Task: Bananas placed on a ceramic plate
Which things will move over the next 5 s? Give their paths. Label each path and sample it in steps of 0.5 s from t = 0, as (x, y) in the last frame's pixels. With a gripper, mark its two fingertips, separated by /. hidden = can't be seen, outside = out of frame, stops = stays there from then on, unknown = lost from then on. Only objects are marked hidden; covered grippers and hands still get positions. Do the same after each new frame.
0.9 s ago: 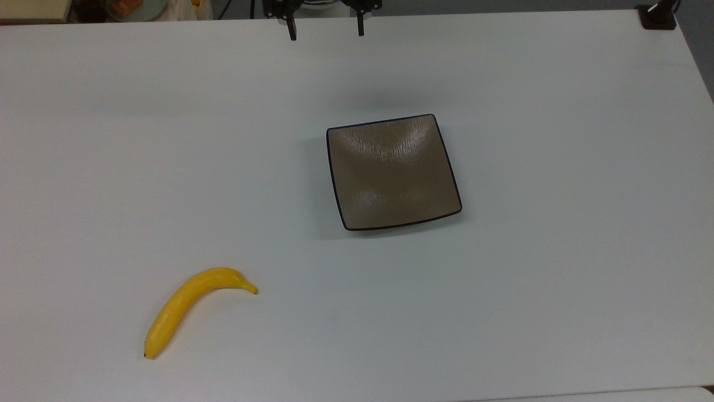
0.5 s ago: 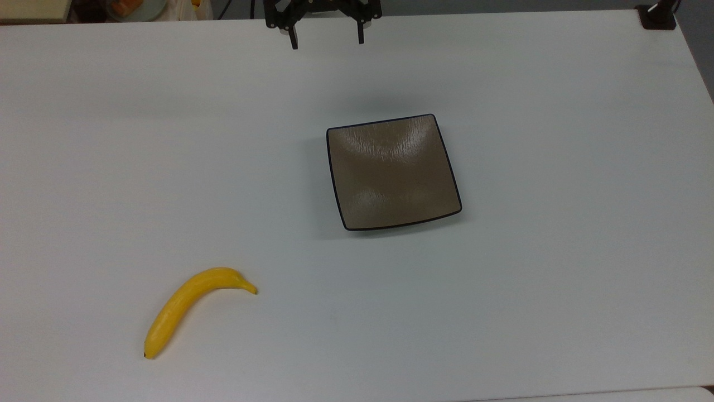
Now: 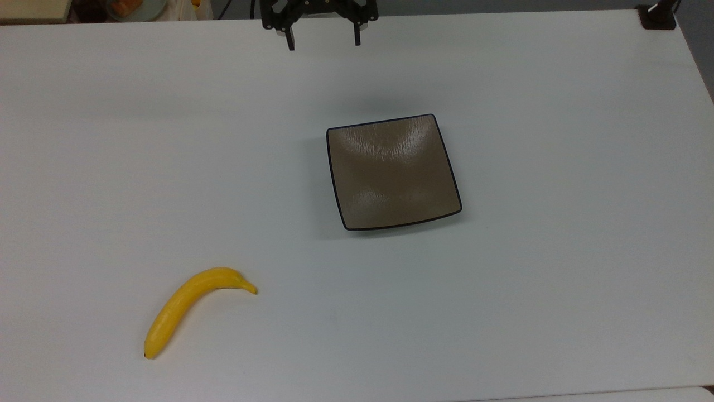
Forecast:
yellow banana: (190, 296) (190, 296) (190, 296) (190, 296) (190, 296) (190, 296) (190, 296) (190, 296) (193, 299) (194, 298) (191, 273)
gripper: (293, 46)/(352, 42) (239, 81)/(297, 89) (176, 150)/(223, 175) (149, 229)/(183, 262) (152, 264)/(183, 296) (156, 273)/(188, 303) (168, 286)/(202, 314) (173, 291)/(201, 314) (178, 297)/(200, 312) (183, 301)/(195, 310) (173, 291)/(188, 300)

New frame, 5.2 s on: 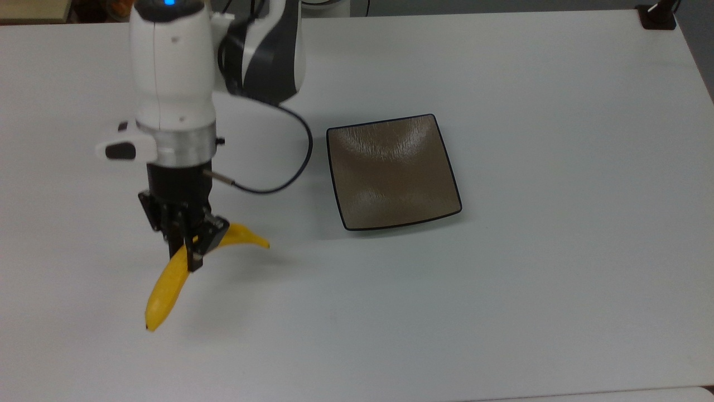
yellow banana: (189, 257) (242, 154) (307, 81) (330, 73) (341, 115) (358, 139) (373, 155) (383, 164) (387, 168) stops
gripper: (177, 264)/(193, 273) (226, 161)/(245, 168) (288, 96)/(308, 97) (318, 85)/(336, 83) (321, 130)/(337, 129) (345, 154)/(360, 153) (362, 166)/(377, 165) (359, 164)/(390, 163) (348, 151)/(397, 144) (293, 67)/(349, 58) (281, 24)/(343, 23)

